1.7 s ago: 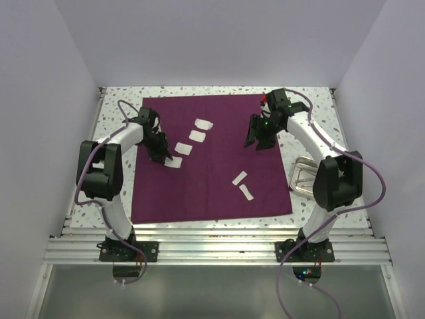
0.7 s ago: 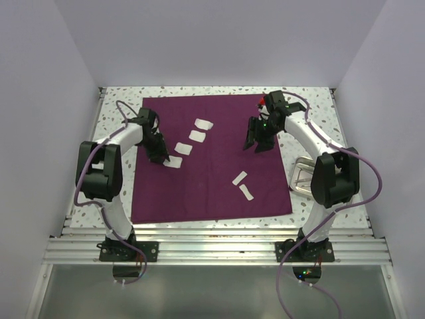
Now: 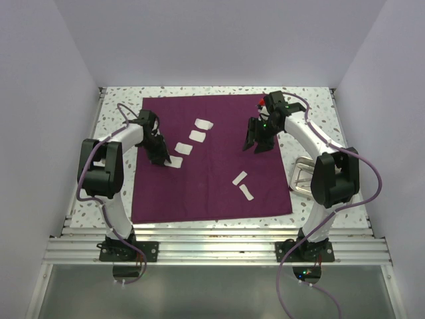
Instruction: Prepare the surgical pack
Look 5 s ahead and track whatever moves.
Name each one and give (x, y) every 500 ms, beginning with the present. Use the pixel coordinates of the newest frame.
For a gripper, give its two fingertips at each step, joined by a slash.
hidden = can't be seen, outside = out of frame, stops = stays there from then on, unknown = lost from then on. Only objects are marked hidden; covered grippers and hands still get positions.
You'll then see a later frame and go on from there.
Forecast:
white gauze square: (173, 162) (173, 162) (172, 156) (175, 153) (179, 150) (183, 148) stops
robot's left gripper: (165, 165)/(171, 162) (168, 164)/(169, 163) (167, 156)/(167, 156) (174, 147)/(174, 147) (180, 146)/(180, 146) (180, 146)/(181, 146) (175, 150)/(180, 147) stops

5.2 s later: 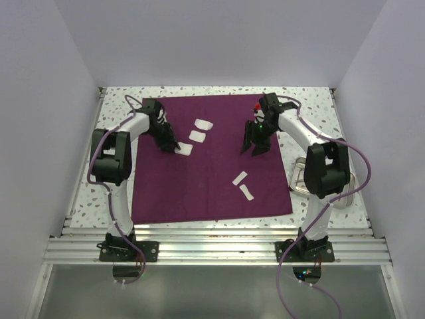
white gauze square: (184, 148) (184, 148) (184, 148) (195, 148) (209, 169) (213, 176) (216, 183) (218, 182) (228, 170) (292, 162) (304, 172)
white gauze square: (183, 148) (183, 148) (184, 149) (195, 148) (209, 170) (213, 177) (216, 184) (218, 182) (228, 171) (292, 162) (304, 172)
robot's left gripper: (175, 151)/(180, 149) (174, 152)/(179, 149) (177, 149)/(178, 149) (187, 143)/(187, 143) (201, 166)/(201, 166) (210, 171)/(210, 171) (210, 178)/(210, 178) (211, 176)/(211, 176) (200, 163)/(205, 164) (179, 156)/(187, 155) (180, 152)/(190, 149)
robot's right gripper: (242, 153)/(252, 155) (242, 153)/(252, 155) (242, 153)/(252, 155) (220, 149)/(231, 152) (210, 164)/(215, 163) (208, 175)/(213, 173) (210, 173)/(216, 170) (214, 181)/(216, 180) (224, 174)/(224, 174) (293, 155)/(293, 155) (305, 172)/(305, 172)

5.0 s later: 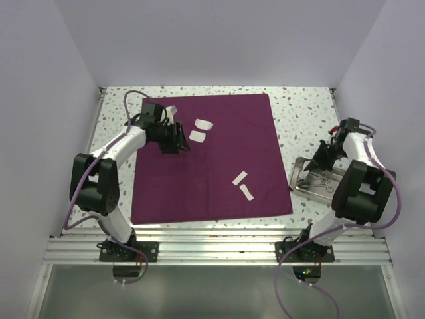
white gauze square: (305, 171) (300, 178) stops
white gauze square: (305, 171) (300, 179) stops
white gauze square: (197, 136) (197, 136) (197, 136) (197, 136) (198, 136) (201, 130) (207, 119) (209, 117) (207, 122) stops
robot's left gripper: (179, 152)/(189, 149) (178, 147)/(190, 143) (176, 142)/(189, 138) (185, 137)/(195, 133) (192, 137)/(197, 134) (195, 134)/(195, 134) (204, 111)/(204, 111) (204, 120)/(204, 120) (203, 121)/(203, 121) (202, 121)/(202, 121) (199, 122)/(202, 121)
robot's right gripper: (306, 171)/(306, 171) (295, 179)/(297, 181) (290, 158)/(300, 163) (261, 157)/(271, 161) (257, 159)/(267, 162) stops

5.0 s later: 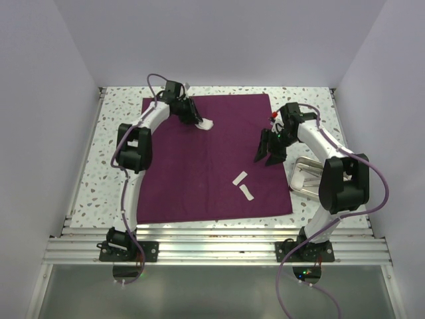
white gauze square: (205, 124) (205, 124) (205, 124) (205, 124) (205, 124) (205, 126) (208, 140) (214, 163) (244, 164) (277, 162) (304, 168)
white gauze square: (204, 124) (204, 124) (204, 124) (204, 124) (204, 124) (204, 127) (207, 141) (213, 165) (244, 165) (276, 163) (304, 169)
robot's left gripper: (199, 122)/(202, 121) (192, 126)/(198, 123) (193, 125)/(200, 122) (195, 125)/(202, 122) (197, 125)/(201, 123) (200, 123)/(200, 123) (197, 126)/(197, 126) (208, 160)/(208, 160) (210, 161)/(210, 161) (199, 151)/(205, 151) (193, 156)/(201, 155)
robot's right gripper: (255, 161)/(265, 165) (255, 162)/(265, 165) (254, 162)/(264, 166) (255, 163)/(264, 166) (255, 163)/(264, 166) (252, 163)/(262, 166) (236, 146)/(249, 148) (215, 153)/(222, 153) (214, 169)/(214, 169) (251, 158)/(251, 158) (314, 169)/(314, 169)

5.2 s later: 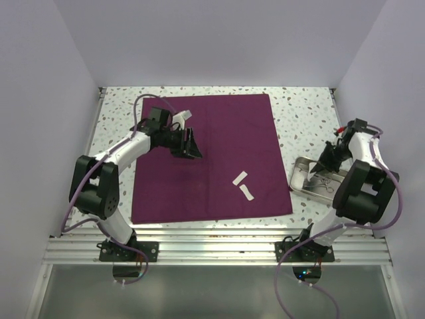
white gauze square: (311, 171) (307, 181) (310, 185) stops
white gauze square: (311, 172) (307, 181) (310, 185) stops
narrow white strip: (240, 177) (240, 177) (240, 177) (240, 177) (240, 177) (240, 178) (241, 178) (240, 178) (242, 161) (245, 162) (245, 163)
robot's left gripper: (195, 157)/(202, 156) (197, 158)/(203, 157) (199, 162)/(206, 162) (215, 166)/(223, 167) (229, 172)/(234, 173) (232, 179)/(236, 180) (234, 181)/(238, 182) (236, 182)/(236, 182) (237, 167)/(237, 167) (242, 167)/(242, 167) (242, 168)/(242, 168)
robot's right gripper: (312, 173)/(312, 173) (307, 182)/(307, 182) (311, 182)/(322, 190) (280, 158)/(295, 162) (272, 169)/(286, 174) (272, 169)/(286, 173) (272, 170)/(285, 175) (268, 169)/(282, 174) (247, 170)/(256, 178) (244, 155)/(249, 163) (244, 154)/(245, 155)

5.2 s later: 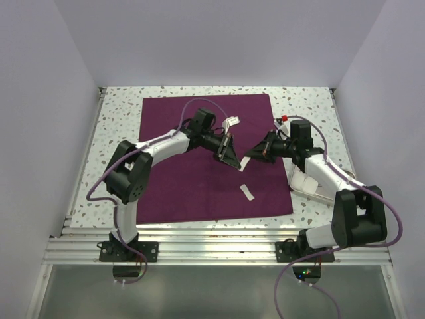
narrow white strip: (245, 163) (271, 159) (307, 179) (335, 195) (337, 195) (337, 195) (337, 195) (337, 195) hidden hidden hidden
robot's left gripper: (241, 167)/(241, 167) (228, 168)/(234, 168) (220, 172)/(227, 172) (224, 175)/(232, 176) (235, 182)/(244, 184) (234, 186)/(242, 187) (237, 188)/(246, 187) (234, 184)/(242, 184) (208, 177)/(217, 176) (203, 175)/(212, 174) (203, 174)/(212, 174)
robot's right gripper: (245, 155)/(245, 155) (275, 152)/(275, 152) (331, 175)/(331, 175) (335, 182)/(349, 188) (295, 169)/(309, 175) (280, 174)/(293, 179) (274, 173)/(286, 178) (257, 180)/(268, 184) (242, 194)/(253, 193) stops

